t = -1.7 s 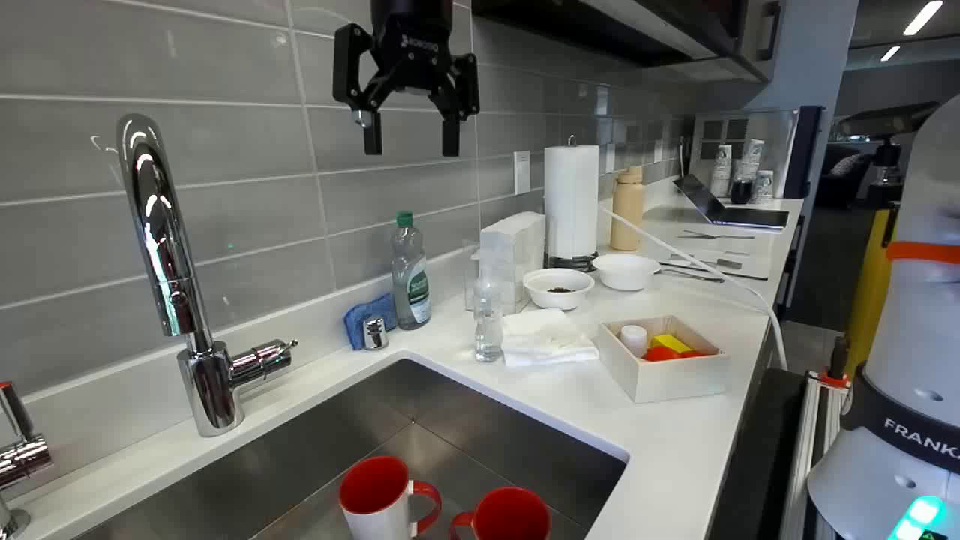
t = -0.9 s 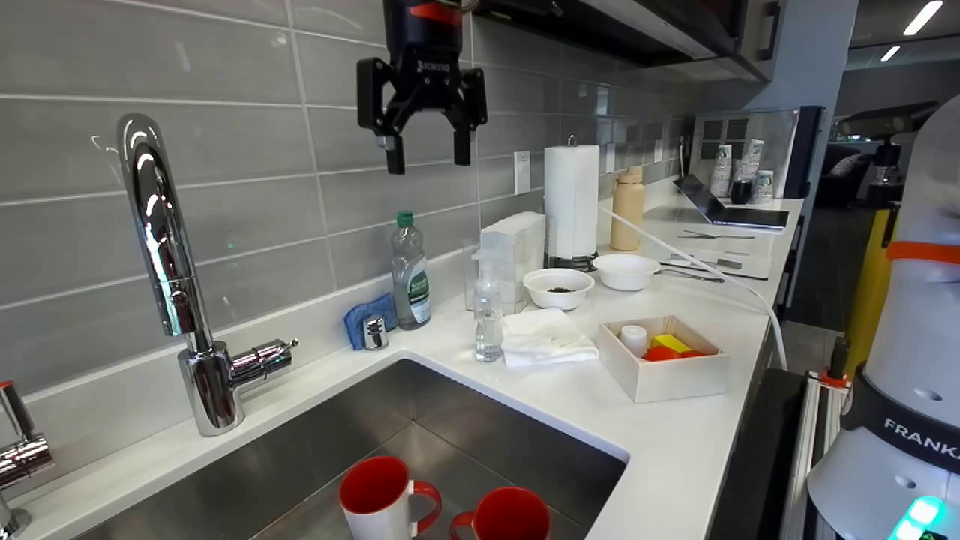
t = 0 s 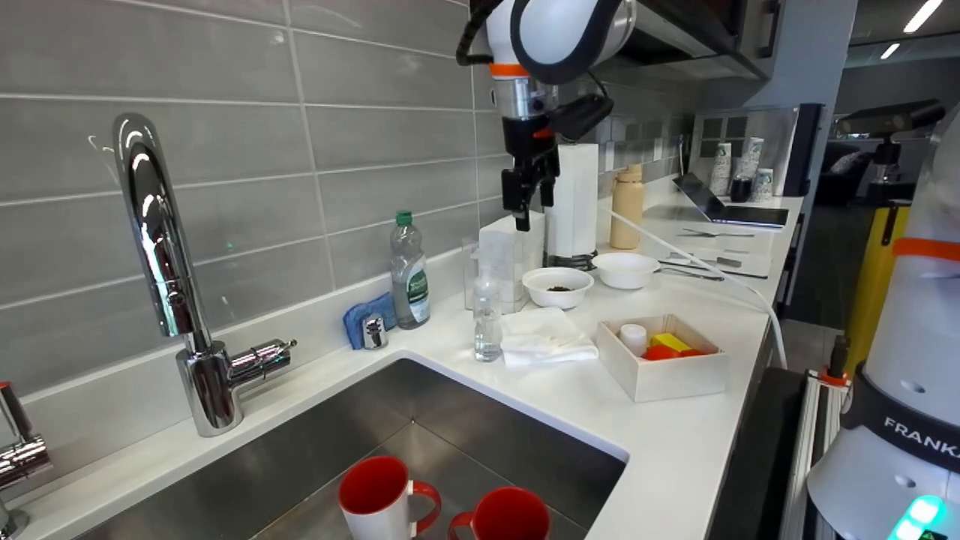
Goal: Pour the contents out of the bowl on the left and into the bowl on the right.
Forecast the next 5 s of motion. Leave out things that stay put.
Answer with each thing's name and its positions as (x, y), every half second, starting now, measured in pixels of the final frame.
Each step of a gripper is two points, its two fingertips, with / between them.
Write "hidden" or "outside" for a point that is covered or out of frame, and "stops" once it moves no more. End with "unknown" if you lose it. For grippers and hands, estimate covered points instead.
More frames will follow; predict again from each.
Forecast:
gripper: (547, 207)/(525, 230) (561, 230)/(546, 255) (570, 247)/(557, 274) (575, 263)/(565, 294) (576, 276)/(566, 309) (576, 285)/(566, 317) (578, 284)/(566, 317) (572, 277)/(560, 309) (565, 277)/(552, 308) (561, 289)/(552, 311) (556, 299)/(555, 301)

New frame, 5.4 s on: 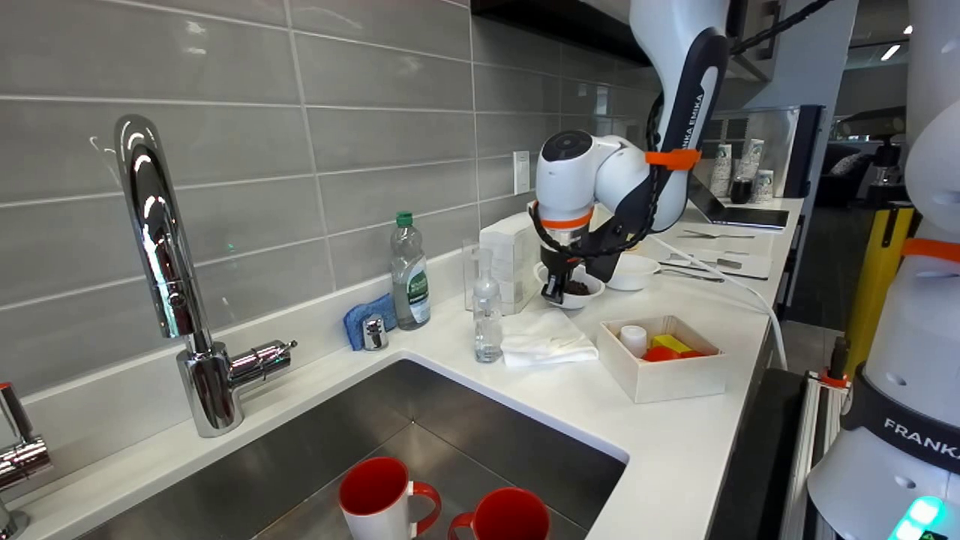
white bowl: (569, 285) (572, 283) (578, 279) (576, 265) (567, 256) (557, 275) (547, 282) (547, 271) (562, 260) (564, 259) (555, 263)
white bowl: (626, 272) (626, 271) (627, 270) (621, 269) (609, 268) stops
gripper: (558, 300)/(558, 300) (562, 296)/(562, 296) (568, 286)/(568, 286) (567, 273)/(567, 273) (557, 262)/(557, 262) (547, 284)/(547, 284) (536, 289)/(536, 289) (537, 280)/(537, 280) (554, 261)/(554, 261) (566, 267)/(566, 267) (545, 266)/(545, 266)

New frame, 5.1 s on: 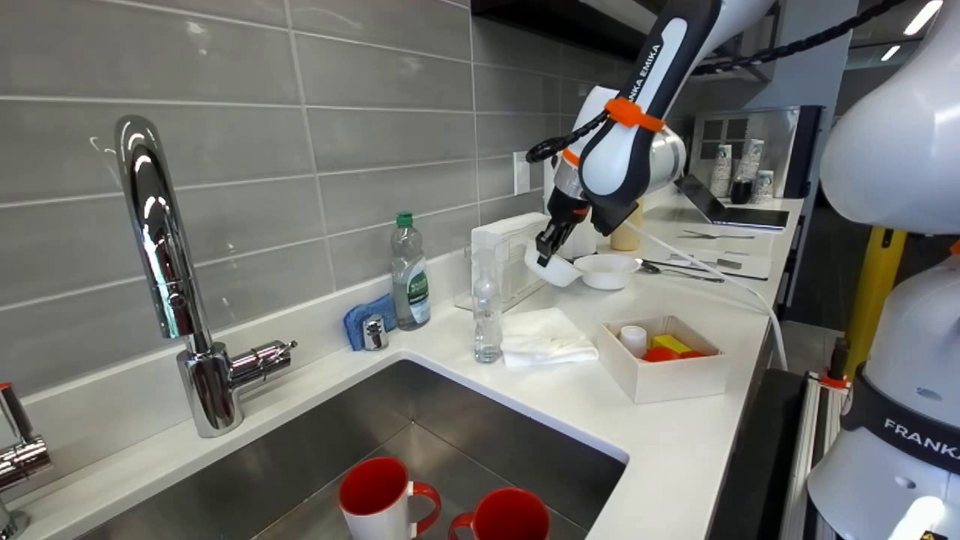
white bowl: (554, 264) (557, 245) (569, 228) (576, 225) (577, 225) (579, 224) (581, 224) (587, 221) (590, 219) (585, 220) (580, 216)
gripper: (544, 263)/(544, 263) (544, 240)/(544, 240) (559, 223)/(559, 223) (570, 222)/(570, 222) (577, 217)/(577, 217) (577, 218)/(577, 218) (578, 219)/(578, 219) (588, 217)/(588, 217) (592, 212)/(592, 212) (585, 215)/(585, 215) (581, 210)/(581, 210)

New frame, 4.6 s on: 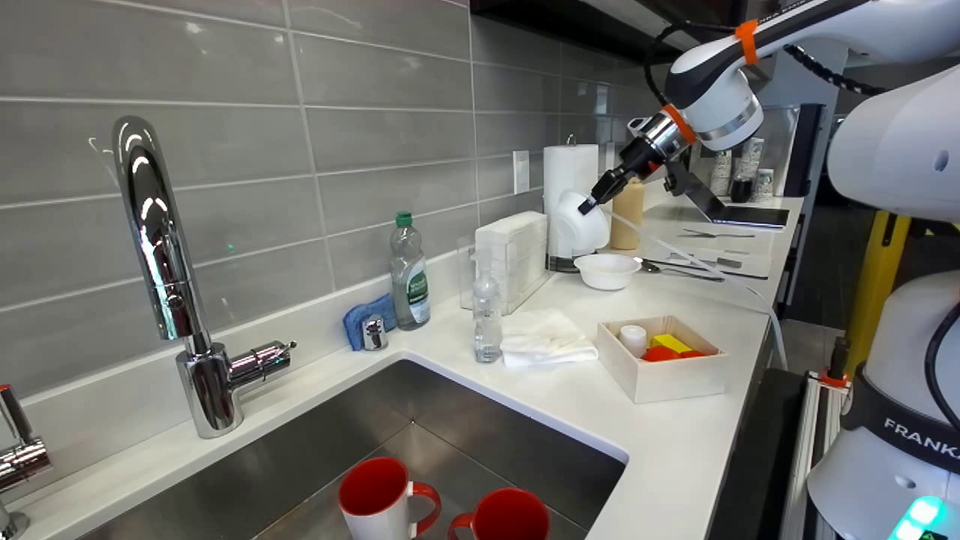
white bowl: (583, 220) (579, 215) (578, 208) (576, 204) (577, 201) (578, 199) (580, 197) (582, 192) (583, 186) (583, 180) (568, 184)
gripper: (583, 215)/(583, 215) (581, 208)/(581, 208) (581, 204)/(581, 204) (582, 199)/(582, 199) (584, 195)/(584, 195) (586, 191)/(586, 191) (589, 189)/(589, 189) (592, 184)/(592, 184) (596, 179)/(596, 179) (598, 170)/(598, 170) (582, 177)/(582, 177)

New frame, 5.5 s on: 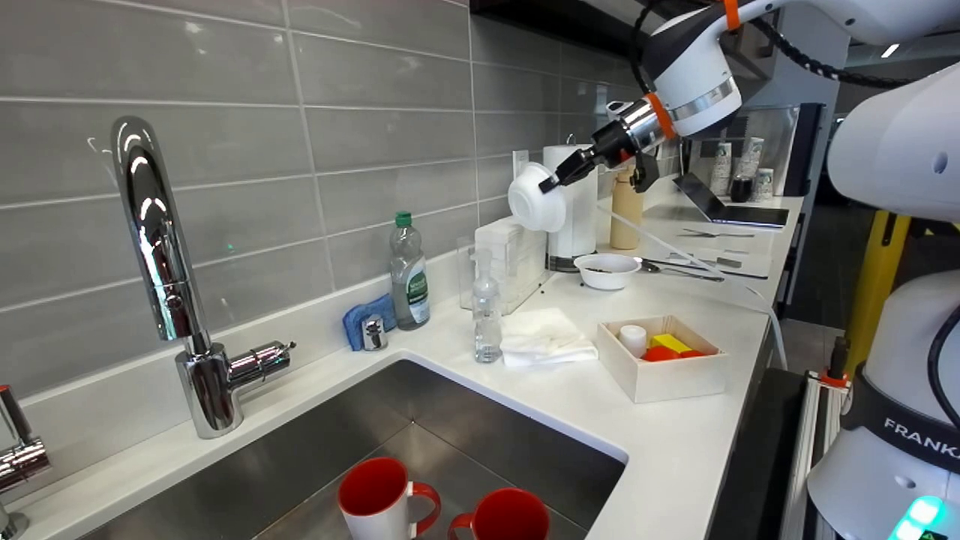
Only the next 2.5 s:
white bowl: (538, 198) (556, 217) (570, 241) (576, 263) (581, 276) (593, 294)
gripper: (543, 194)/(543, 194) (555, 215)/(555, 215) (571, 241)/(571, 241) (571, 267)/(571, 267) (576, 281)/(576, 281) (600, 301)/(599, 313)

